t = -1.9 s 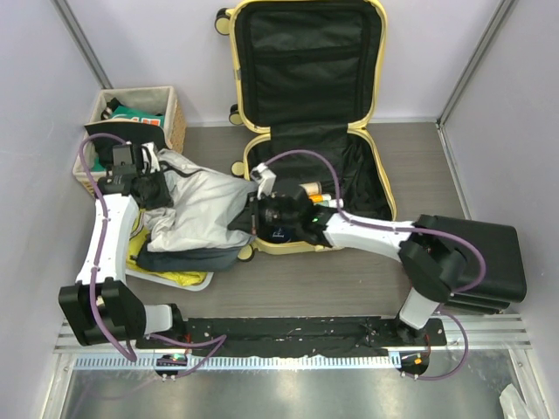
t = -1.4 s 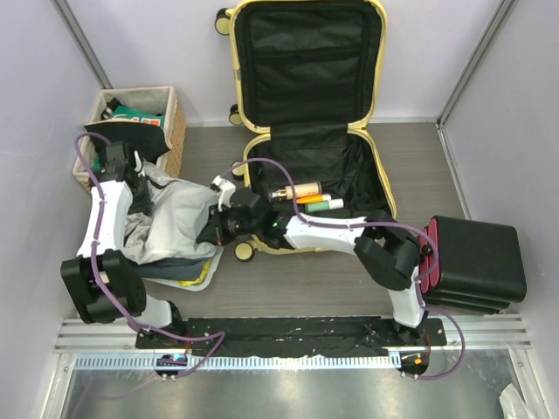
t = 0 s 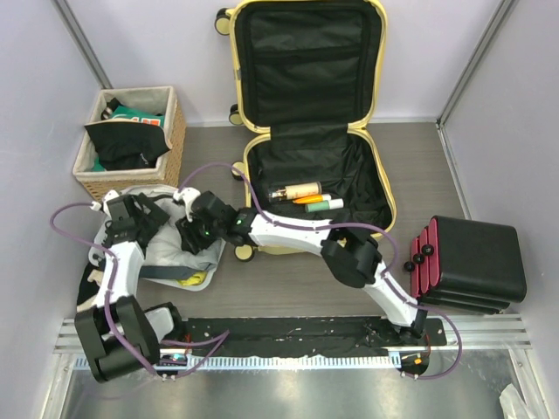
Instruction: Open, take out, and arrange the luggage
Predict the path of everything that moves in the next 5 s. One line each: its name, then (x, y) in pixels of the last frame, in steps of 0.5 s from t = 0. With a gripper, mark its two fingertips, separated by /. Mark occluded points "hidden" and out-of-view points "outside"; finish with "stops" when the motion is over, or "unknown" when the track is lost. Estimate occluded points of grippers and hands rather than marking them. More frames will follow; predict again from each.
black drawer organizer: (470, 264) (470, 264) (470, 264) (470, 264) (470, 264) (470, 264) (471, 263) (475, 262) (477, 261) (478, 259) (477, 246)
pink drawer with black knob: (433, 253) (433, 253) (433, 253) (433, 253) (433, 253) (433, 253) (435, 252) (439, 251) (441, 251) (441, 249) (438, 238)
robot's left gripper: (143, 237)/(163, 215) (142, 231)/(161, 209) (119, 172)/(149, 156) (186, 170)/(217, 168) (198, 174)/(227, 174) (199, 174)/(228, 174) stops
robot's right gripper: (182, 249)/(192, 240) (179, 256)/(195, 240) (242, 201)/(265, 182) (376, 191)/(411, 200) (405, 225)/(432, 242) (403, 229)/(418, 247) (414, 228)/(425, 251) (429, 232)/(437, 253) (434, 242)/(438, 252) (435, 241)/(439, 252) (420, 231)/(428, 239)

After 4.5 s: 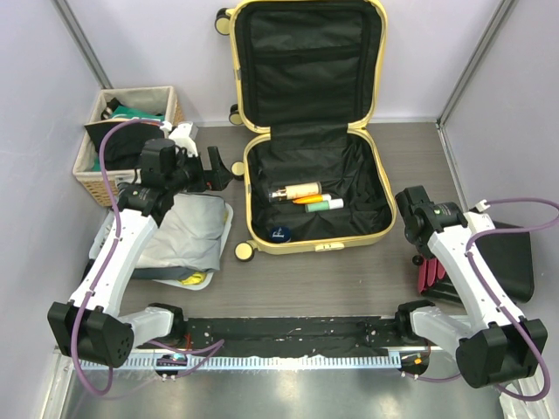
black drawer organizer: (478, 260) (478, 249) (470, 232) (465, 227) (465, 227) (465, 227) (465, 227) (463, 226) stops
pink drawer with black knob: (441, 250) (439, 240) (432, 220) (425, 209) (421, 206) (420, 206) (420, 206) (418, 205) stops
robot's left gripper: (203, 175)/(231, 174) (203, 175)/(231, 174) (203, 175)/(231, 175) (203, 175)/(231, 174) (203, 174)/(231, 174) (204, 173)/(232, 173) (209, 174)/(235, 174) (209, 174)/(236, 175) (214, 175)/(239, 175) (235, 184)/(259, 184) (250, 182)/(260, 182)
robot's right gripper: (435, 242)/(439, 252) (425, 233)/(432, 242) (409, 215)/(417, 222) (392, 204)/(392, 204) (369, 183)/(389, 193) (452, 170)/(487, 190) (498, 204)/(525, 232) (497, 206)/(520, 235) (475, 171)/(492, 196) (461, 160)/(480, 182) (415, 153)/(440, 165)

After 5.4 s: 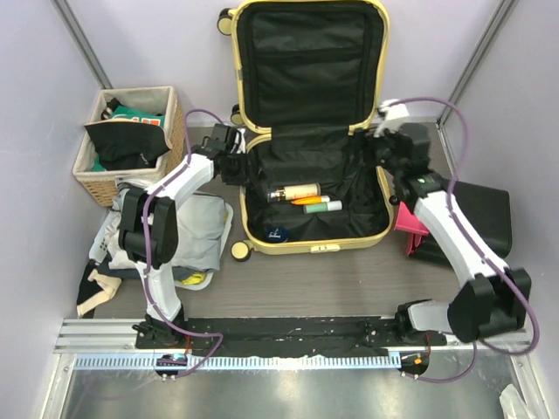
beige bottle with gold pump: (294, 192) (287, 196) hidden hidden hidden hidden (291, 170) hidden hidden hidden hidden
green tube with white cap: (322, 207) (315, 211) (314, 211) stops
orange tube with white cap: (310, 200) (303, 204) (303, 204) (303, 203) (301, 203) stops
robot's right gripper: (342, 148)/(368, 142) (280, 178)/(295, 162) (272, 203)/(282, 184) (279, 200)/(285, 185) (270, 198)/(275, 184) (274, 182)/(283, 171) (286, 169)/(298, 161) (345, 144)/(363, 140) (412, 167)/(431, 168) (415, 183)/(433, 185) (414, 181)/(432, 183)

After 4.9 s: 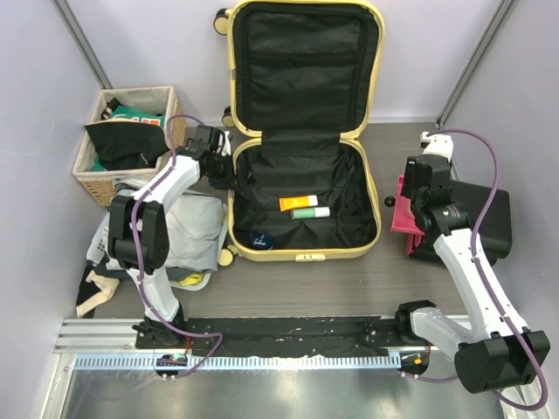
beige bottle with gold pump: hidden (428, 179) hidden (460, 174) (462, 173) (466, 171) (466, 171) hidden (466, 171) stops
green tube with white cap: (310, 212) (310, 212) (310, 212) (310, 212) (310, 212) (310, 212) (310, 212) (310, 212) (310, 212) (311, 210) (314, 198)
robot's right gripper: (414, 181)/(432, 183) (420, 170)/(438, 173) (455, 156)/(475, 162) (461, 160)/(479, 167) (462, 160)/(480, 167) (457, 158)/(493, 174) (506, 133)/(541, 154) (337, 130)/(365, 125) (295, 211)/(307, 192) (302, 216)/(308, 204) (305, 207)/(311, 199)

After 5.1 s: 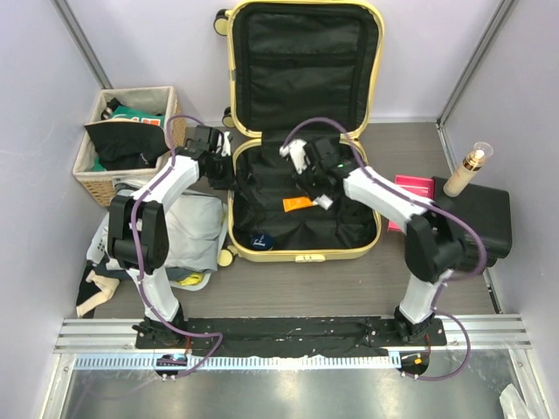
green tube with white cap: (314, 195) (372, 188) (402, 197) (409, 208) hidden hidden hidden hidden hidden hidden hidden
orange tube with white cap: (301, 203) (301, 203) (301, 203) (301, 203) (302, 204) (302, 204) (302, 204) (302, 204) (303, 198) (306, 180) (332, 176)
robot's right gripper: (306, 193)/(313, 186) (383, 161)/(395, 160) (399, 191)/(411, 191) (403, 197)/(420, 199) (401, 190)/(421, 192) (372, 172)/(388, 172) (303, 206)/(315, 191) (300, 210)/(309, 194) (301, 206)/(305, 196) (303, 189)/(304, 188) (342, 159)/(343, 158)

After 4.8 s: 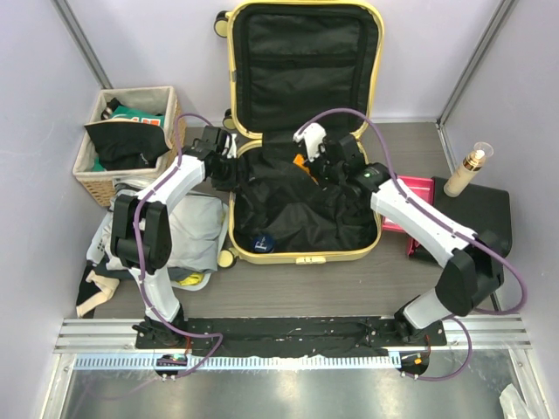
pink drawer with black knob: (408, 205) (408, 205) (408, 205) (408, 205) (408, 205) (409, 205) (421, 207) (429, 208) stops
orange tube with white cap: (308, 170) (364, 184) (415, 197) (408, 203) (408, 203) (410, 203) hidden hidden hidden hidden hidden
robot's right gripper: (314, 171)/(315, 170) (401, 171)/(402, 171) (417, 197)/(419, 197) (400, 190)/(423, 194) (359, 180)/(377, 183) (365, 192)/(384, 195) (386, 195)/(408, 198) (409, 201)/(431, 203) (380, 195)/(399, 201) (389, 203)/(403, 214) (402, 213)/(412, 222)

